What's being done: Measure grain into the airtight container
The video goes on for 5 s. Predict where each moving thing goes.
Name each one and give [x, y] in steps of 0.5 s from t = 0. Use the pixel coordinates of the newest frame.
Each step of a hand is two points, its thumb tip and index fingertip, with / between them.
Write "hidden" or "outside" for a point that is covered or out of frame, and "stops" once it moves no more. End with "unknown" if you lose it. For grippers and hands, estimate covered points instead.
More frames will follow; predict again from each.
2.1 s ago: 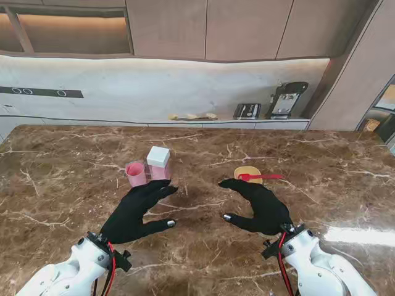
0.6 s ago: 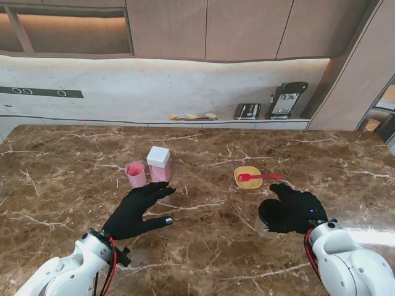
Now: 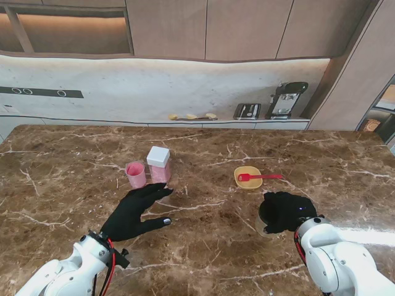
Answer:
clear jar of grain: [269, 220] [253, 224] [216, 223] [202, 225] [199, 226] [199, 226] [199, 226] [198, 226] [194, 223] stops
round black lid: [272, 212] [255, 218] [218, 216] [203, 218] [199, 220] [199, 220] [199, 219] [198, 219] [194, 217] stops
left hand: [170, 221]/[172, 191] [168, 222]/[170, 192] [168, 223]/[171, 195] [168, 226]/[170, 199] [171, 237]/[172, 206] [175, 250]/[178, 210] [185, 250]/[186, 208] [194, 244]/[194, 205] [197, 242]/[195, 200] stops
right hand: [265, 231]/[265, 195] [248, 239]/[245, 201] [213, 236]/[207, 200] [198, 237]/[191, 201] [190, 237]/[187, 202] [189, 235]/[187, 199] [190, 238]/[187, 200] [191, 238]/[185, 202] [188, 234]/[183, 200] [201, 237]/[178, 203] [197, 239]/[182, 199]

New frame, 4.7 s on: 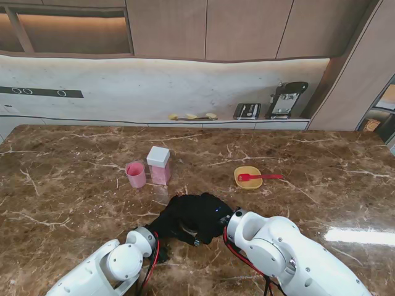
right hand: [202, 242]/[181, 201] [192, 236]/[184, 197] [201, 240]/[180, 200] [204, 235]/[181, 202] [201, 236]/[181, 201] [200, 236]/[180, 200] [199, 233]/[183, 199] [195, 231]/[184, 198] [196, 233]/[182, 191] [197, 233]/[182, 193] [194, 235]/[183, 197]

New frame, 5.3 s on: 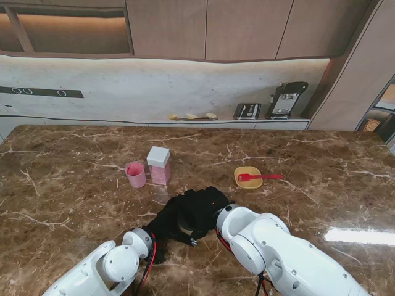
round black lid: [193, 216] [192, 216] [192, 216] [192, 215] [204, 210] [237, 208] [260, 217] stops
left hand: [196, 243]/[192, 200] [196, 243]/[191, 199] [196, 243]/[191, 199] [196, 243]/[191, 199] [195, 243]/[191, 199] [195, 244]/[191, 199] [195, 244]/[190, 199] [194, 243]/[189, 199] [194, 242]/[191, 200] [191, 242]/[195, 201] [181, 235]/[184, 194]
right hand: [193, 237]/[183, 195] [200, 242]/[178, 202] [194, 236]/[182, 196] [193, 232]/[181, 198] [205, 228]/[191, 195] [236, 226]/[224, 193] [256, 234]/[249, 201] [256, 235]/[250, 201] [255, 233]/[250, 197] [254, 229]/[248, 192] [252, 211]/[249, 181]

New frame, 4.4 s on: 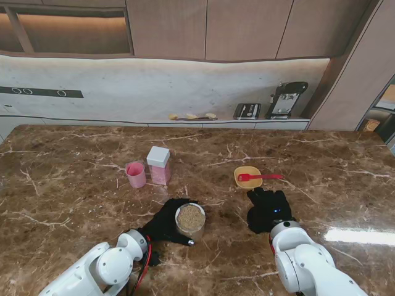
left hand: [193, 243]/[197, 202] [182, 236]/[186, 195] [172, 229]/[175, 188] [162, 222]/[165, 182] [157, 218]/[161, 180] [157, 219]/[160, 181] [157, 221]/[160, 183] [157, 223]/[159, 186] [156, 223]/[159, 186] [155, 223]/[158, 187] [154, 223]/[156, 187]
right hand: [254, 231]/[248, 194] [253, 214]/[249, 183] [252, 196]/[249, 171] [251, 180]/[249, 161] [253, 176]/[252, 160] [253, 178]/[251, 163] [252, 181]/[249, 165] [251, 183]/[248, 166] stops

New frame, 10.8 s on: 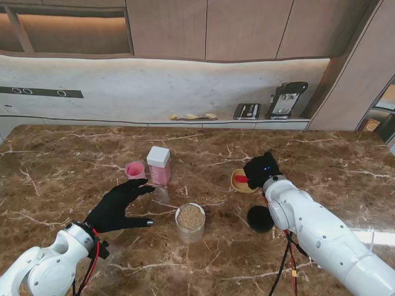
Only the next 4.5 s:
red measuring spoon: [256, 179] [256, 178] [258, 170] [257, 166] [256, 166] [254, 169] [253, 172] stops
left hand: [152, 222]/[154, 189] [152, 222]/[154, 188] [152, 222]/[154, 187] [151, 221]/[153, 186] [150, 220]/[152, 186] [148, 214]/[149, 180] [131, 191]/[133, 158] [108, 164]/[110, 136] [101, 165]/[104, 138] [108, 185]/[113, 151]
right hand: [249, 184]/[246, 171] [249, 182]/[246, 169] [251, 174]/[248, 163] [249, 169]/[248, 158] [248, 168]/[248, 158] [246, 172]/[246, 161] [246, 175]/[246, 164] [246, 176]/[247, 165] stops

